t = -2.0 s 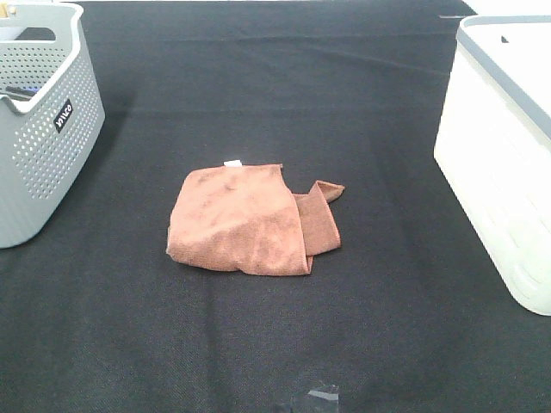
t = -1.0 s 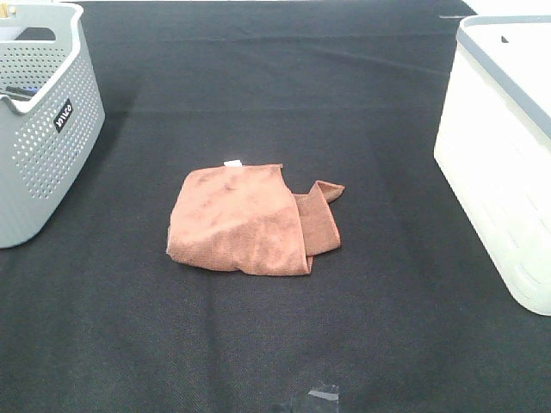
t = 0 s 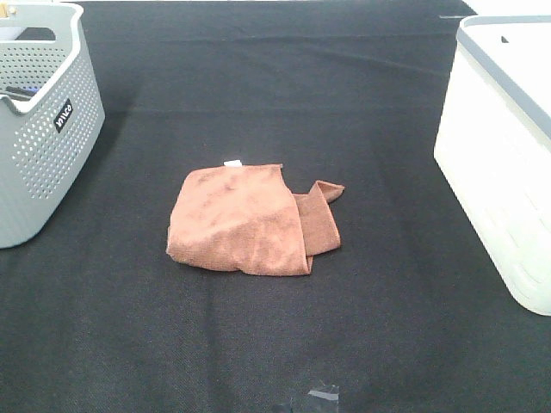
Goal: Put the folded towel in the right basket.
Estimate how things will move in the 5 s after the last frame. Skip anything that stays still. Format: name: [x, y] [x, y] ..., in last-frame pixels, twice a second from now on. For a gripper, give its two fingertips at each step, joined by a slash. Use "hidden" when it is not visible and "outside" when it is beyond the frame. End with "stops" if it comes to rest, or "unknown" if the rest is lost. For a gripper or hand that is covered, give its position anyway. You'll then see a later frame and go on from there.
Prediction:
black robot gripper: outside outside outside outside outside [509, 45]/[549, 57] [383, 110]/[446, 132] [304, 178]/[370, 204] [294, 197]/[353, 219] [289, 204]/[346, 225] [262, 195]/[321, 220]

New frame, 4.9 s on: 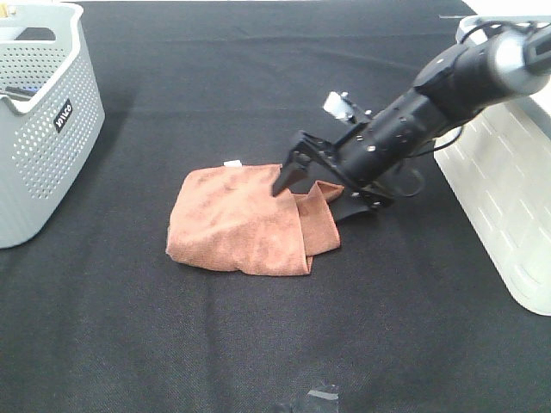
folded orange towel: [248, 220] [227, 225] [215, 203] [237, 134] hidden [548, 93] hidden hidden hidden hidden hidden
black robot gripper: [274, 194]/[332, 219] [212, 205]/[265, 223] [217, 189]/[246, 192] [241, 103]/[269, 108] outside outside outside outside outside outside outside

